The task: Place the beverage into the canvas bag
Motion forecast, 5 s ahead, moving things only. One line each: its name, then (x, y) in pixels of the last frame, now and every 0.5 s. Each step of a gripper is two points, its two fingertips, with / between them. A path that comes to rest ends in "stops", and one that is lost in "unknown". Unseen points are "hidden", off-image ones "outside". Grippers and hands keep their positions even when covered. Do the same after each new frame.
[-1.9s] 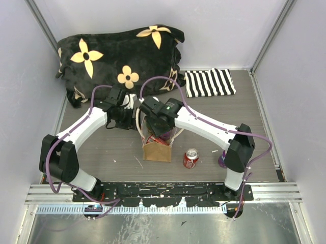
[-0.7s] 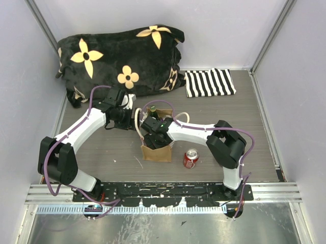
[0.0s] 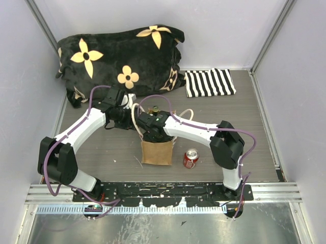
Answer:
red cola can: hidden (158, 146) (158, 146) (158, 146) (158, 146) (158, 146) (158, 146) (157, 145) hidden hidden (156, 135)
robot's left gripper: (129, 129)/(141, 130) (127, 130)/(139, 131) (117, 130)/(129, 132) (122, 134)/(132, 141) (127, 143)/(138, 144) (131, 141)/(140, 140) (133, 143)/(141, 143) (138, 143)/(138, 143) stops
robot's right gripper: (158, 152)/(168, 144) (156, 154)/(167, 146) (153, 156)/(164, 148) (153, 155)/(164, 148) (153, 155)/(164, 147) (153, 154)/(163, 147) (153, 154)/(164, 147) (153, 154)/(164, 146) (155, 151)/(166, 144) (155, 149)/(165, 142) (149, 138)/(161, 131)

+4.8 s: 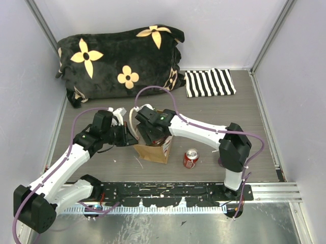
red cola can: (157, 139) (155, 128) hidden (207, 126) (204, 126) (203, 125) (203, 125) hidden (201, 120) stops
robot's left gripper: (137, 142)/(137, 142) (137, 142)/(137, 142) (137, 142)/(137, 142) (136, 141)/(136, 141) (136, 141)/(136, 141) (137, 141)/(137, 141) (137, 141)/(137, 141) (137, 140)/(137, 140) (138, 139)/(138, 139) (136, 139)/(139, 139) (135, 133)/(143, 133)
robot's right gripper: (150, 141)/(161, 134) (148, 126)/(160, 119) (187, 85)/(202, 85) (202, 126)/(215, 126) (197, 125)/(210, 126) (198, 124)/(214, 126) (202, 123)/(215, 126) (201, 119)/(214, 122) (196, 117)/(210, 118) stops

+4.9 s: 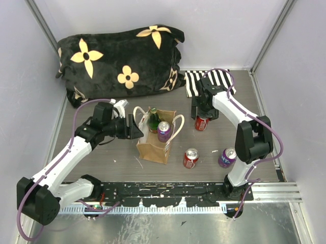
red cola can: (202, 122) (202, 119) (184, 84) (155, 116) (153, 125) (151, 128) (151, 133) (152, 135) stops
robot's left gripper: (135, 134)/(143, 134) (133, 131)/(141, 131) (126, 126)/(135, 125) (125, 125)/(134, 125) (125, 125)/(134, 125) (125, 127)/(134, 126) (125, 127)/(133, 126) (124, 127)/(133, 126) (124, 127)/(133, 127) (124, 129)/(133, 128) (124, 130)/(133, 129)
robot's right gripper: (195, 119)/(209, 120) (196, 116)/(209, 117) (179, 81)/(194, 81) (150, 112)/(164, 107) (148, 124)/(162, 119) (145, 127)/(158, 121) (145, 132)/(157, 126) (146, 134)/(158, 128) (146, 134)/(158, 128) (144, 136)/(157, 129) (144, 128)/(158, 122)

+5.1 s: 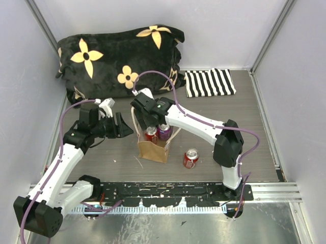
red cola can: (191, 159) (191, 159) (191, 159) (192, 158) (193, 157) (197, 129) (194, 100) (170, 106) (163, 134) (162, 138) (160, 142)
robot's right gripper: (146, 125)/(159, 119) (174, 98)/(191, 97) (190, 140)/(206, 141) (183, 154)/(199, 155) (186, 156)/(199, 157) (191, 126)/(206, 128) (190, 89)/(204, 89) (156, 105)/(170, 102) (158, 131)/(172, 126) (155, 138)/(168, 134) (155, 145)/(167, 140)

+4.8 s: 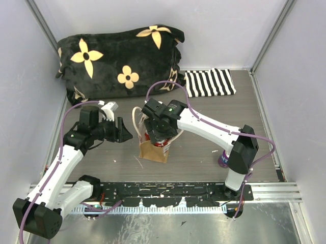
purple soda can: (227, 158) (227, 158) (227, 158) (227, 158) (227, 158) (227, 158) (227, 158) (227, 158) (226, 158) (225, 160) (224, 144)
robot's right gripper: (154, 143)/(167, 138) (154, 146)/(166, 141) (154, 146)/(166, 141) (152, 143)/(168, 137) (149, 116)/(166, 111) (218, 116)/(238, 120) (223, 145)/(242, 152) (219, 150)/(237, 157) (221, 152)/(235, 158) (221, 154)/(234, 159) (219, 137)/(232, 142)

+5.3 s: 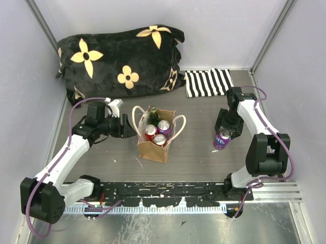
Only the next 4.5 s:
purple soda can: (222, 139) (222, 139) (222, 138) (210, 108) (183, 95) (161, 116) (152, 133) (150, 140) (149, 141) (148, 142)
robot's right gripper: (217, 134)/(230, 138) (214, 135)/(229, 140) (216, 137)/(229, 140) (211, 99)/(225, 102) (172, 96)/(186, 96) (154, 118)/(168, 115) (146, 133)/(160, 129) (144, 142)/(158, 136) (142, 144)/(154, 138) (141, 145)/(154, 140)

